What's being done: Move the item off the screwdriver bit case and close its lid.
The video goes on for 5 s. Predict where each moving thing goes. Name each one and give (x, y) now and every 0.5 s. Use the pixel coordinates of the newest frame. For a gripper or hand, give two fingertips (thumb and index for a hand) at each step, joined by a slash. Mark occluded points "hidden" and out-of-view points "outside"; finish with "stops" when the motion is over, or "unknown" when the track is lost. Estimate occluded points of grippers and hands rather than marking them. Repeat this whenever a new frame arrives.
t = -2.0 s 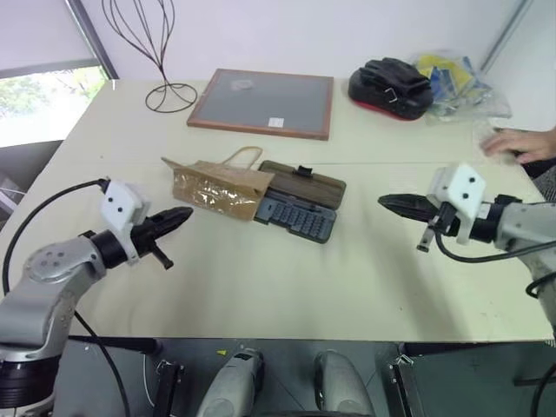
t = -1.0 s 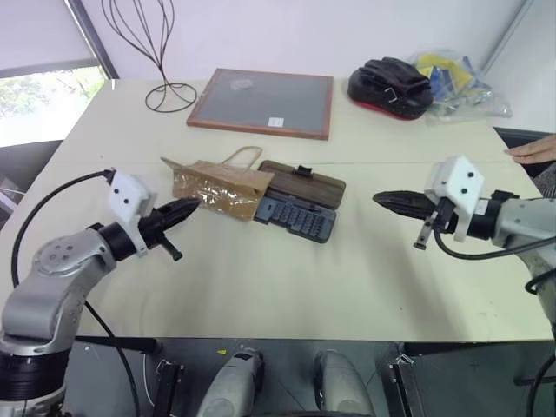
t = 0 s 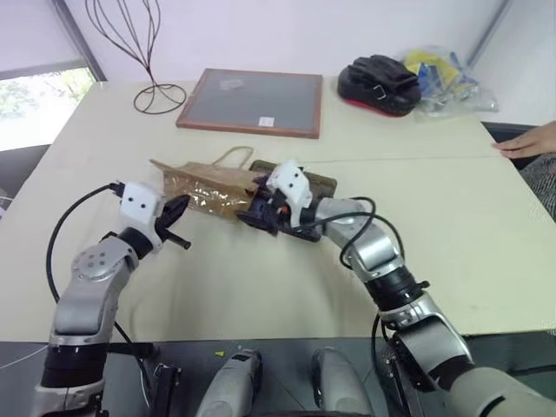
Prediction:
brown paper bag: (212, 187) (212, 187) (209, 188) (348, 83) (437, 143) (457, 176) (459, 182) (461, 188) stops
left gripper: (188, 195)/(190, 197) (182, 199)/(185, 202) (182, 196)/(185, 199) (193, 197)/(196, 199) (204, 194)/(206, 196) stops
right gripper: (236, 215)/(253, 180) (220, 194)/(240, 164) (230, 189)/(233, 184) (364, 107)/(367, 104) (447, 156)/(451, 154) (428, 179)/(439, 172) (374, 174)/(390, 158) (321, 169)/(341, 144) (312, 196)/(323, 175) (314, 199)/(316, 181) (309, 198)/(313, 180)
human hand: (549, 170)/(494, 147) (548, 171)/(493, 147) (539, 167)/(487, 143) (549, 170)/(495, 146) (548, 170)/(493, 146) (546, 169)/(492, 146) (544, 169)/(490, 145) (542, 169)/(489, 145) (542, 169)/(488, 144) (539, 168)/(488, 145) (535, 165)/(485, 144)

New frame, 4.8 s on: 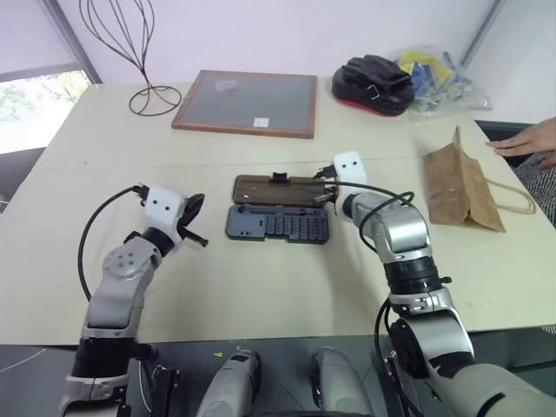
dark screwdriver bit case: (278, 209) (274, 209) (273, 209) (280, 220) (288, 231) (289, 235) (286, 238) (282, 240) stops
left gripper: (202, 194)/(205, 195) (201, 193)/(204, 195) (200, 194)/(203, 195) (199, 192)/(202, 194) (204, 190)/(206, 191) (208, 190)/(211, 192) (208, 190)/(211, 192) (208, 191)/(210, 193) (223, 218)/(225, 220) (241, 250)/(242, 252) (243, 264)/(244, 266)
right gripper: (313, 200)/(315, 181) (303, 194)/(309, 180) (306, 193)/(310, 186) (305, 198)/(309, 193) (322, 209)/(325, 205) (328, 214)/(331, 209) (321, 213)/(327, 207) (314, 213)/(322, 205) (313, 190)/(329, 175) (313, 170)/(334, 145) (302, 185)/(321, 156)

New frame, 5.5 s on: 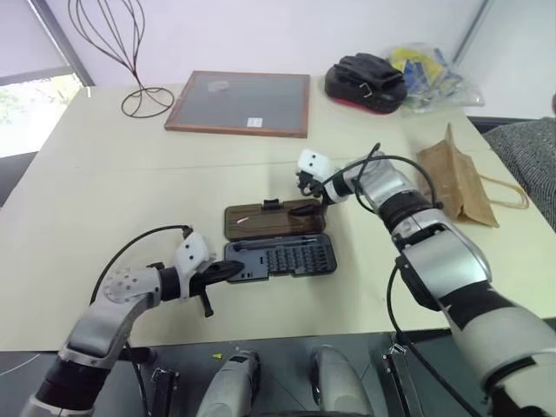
brown paper bag: (453, 183) (451, 183) (448, 183) (445, 182) (441, 182) (440, 181) (438, 181) (436, 181) (440, 180) (446, 183) (447, 183)
dark screwdriver bit case: (278, 241) (276, 241) (274, 241) (273, 241) (271, 242) (265, 238) (257, 233) (251, 229) stops
left gripper: (243, 264)/(244, 267) (240, 264)/(241, 267) (238, 264)/(239, 267) (237, 264)/(237, 267) (235, 265)/(236, 268) (234, 264)/(235, 266) (233, 262)/(234, 265) (232, 257)/(233, 260) (207, 185)/(209, 187) (169, 162)/(171, 165) (189, 188)/(192, 194)
right gripper: (288, 212)/(298, 185) (287, 213)/(295, 191) (288, 214)/(292, 197) (287, 214)/(290, 198) (284, 215)/(291, 195) (284, 213)/(290, 197) (284, 209)/(288, 200) (285, 208)/(287, 202) (279, 197)/(279, 192) (274, 190)/(273, 185) (270, 187)/(269, 183)

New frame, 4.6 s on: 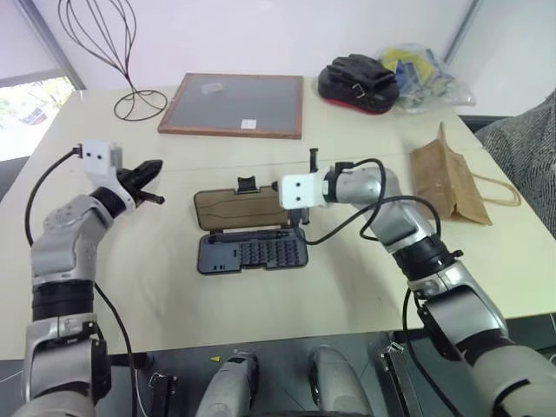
brown paper bag: (447, 183) (447, 183) (451, 185) (453, 185) (456, 187) (462, 190) (458, 188) (456, 187) (449, 185) (442, 187) (438, 191)
dark screwdriver bit case: (249, 228) (248, 228) (250, 230) (252, 238) (257, 250) (262, 249) (258, 249) (256, 250) (252, 251) (250, 254) (251, 258)
left gripper: (161, 160)/(162, 162) (196, 195)/(200, 202) (211, 200)/(213, 204) (219, 206)/(220, 210) (221, 228)/(222, 231) (233, 206)/(234, 208) (267, 203)/(266, 206) (270, 215)/(269, 218) (266, 225)/(264, 229) (260, 230)/(259, 233) (260, 234)/(259, 238)
right gripper: (273, 189)/(272, 184) (269, 187)/(268, 182) (289, 209)/(287, 177) (335, 236)/(337, 195) (345, 246)/(354, 213) (320, 259)/(323, 246) (276, 279)/(277, 275) (268, 278)/(268, 274) (259, 276)/(260, 273) (256, 275)/(257, 272) (254, 278)/(255, 275)

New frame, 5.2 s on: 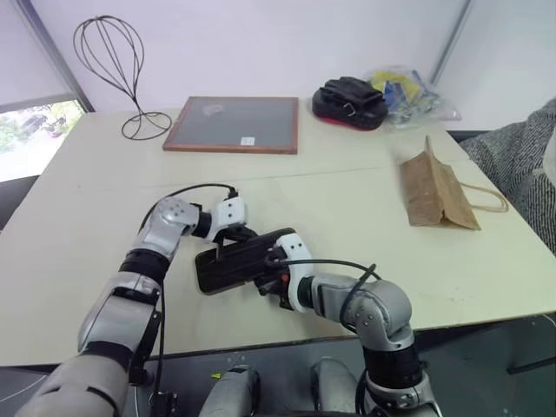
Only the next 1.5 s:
brown paper bag: (436, 192) (440, 191) (445, 189) (447, 189)
left gripper: (260, 237)/(258, 241) (250, 215)/(249, 218) (238, 185)/(239, 188) (226, 175)/(227, 177)
right gripper: (254, 280)/(255, 276) (273, 265)/(275, 261) (299, 246)/(301, 243) (320, 227)/(321, 224)

